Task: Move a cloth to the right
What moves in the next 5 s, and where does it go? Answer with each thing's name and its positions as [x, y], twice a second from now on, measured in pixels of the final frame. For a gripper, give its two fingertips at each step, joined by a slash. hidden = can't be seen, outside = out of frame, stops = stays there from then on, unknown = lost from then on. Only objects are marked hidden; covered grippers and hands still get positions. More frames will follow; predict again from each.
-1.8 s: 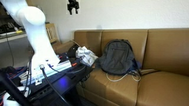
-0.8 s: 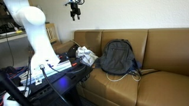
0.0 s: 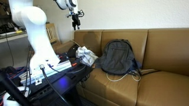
grey and white checked cloth: [87, 57] [87, 57] [87, 57] [87, 57] [87, 57] [87, 57] [87, 57] [87, 57] [87, 57] [86, 53] [84, 46]
gripper: [79, 29]/[75, 30] [78, 38]/[74, 39] [78, 40]/[73, 39] [80, 44]/[75, 44] [82, 48]/[78, 48] [82, 48]/[78, 48] [83, 50]/[78, 51] [84, 53]/[81, 54] [83, 54]/[83, 54] [84, 45]/[84, 45] [83, 35]/[83, 35]

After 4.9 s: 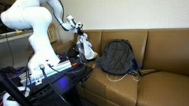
grey and white checked cloth: [84, 48] [84, 41] [83, 34] [83, 31] [87, 30] [91, 29] [93, 31] [98, 32] [101, 32] [113, 31] [114, 33]
gripper: [83, 36]/[83, 36] [83, 36]/[83, 36] [84, 23]/[83, 23] [85, 19]/[84, 19] [89, 18]/[89, 17] [95, 17]/[95, 17] [99, 21]/[99, 20] [104, 22]/[104, 21] [108, 21]/[108, 20] [122, 22]/[123, 22] [123, 26]/[124, 25]

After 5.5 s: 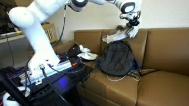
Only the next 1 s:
grey and white checked cloth: [121, 34] [125, 41] [128, 48]
gripper: [131, 31]/[132, 30] [141, 36]/[142, 36] [132, 50]/[136, 51]

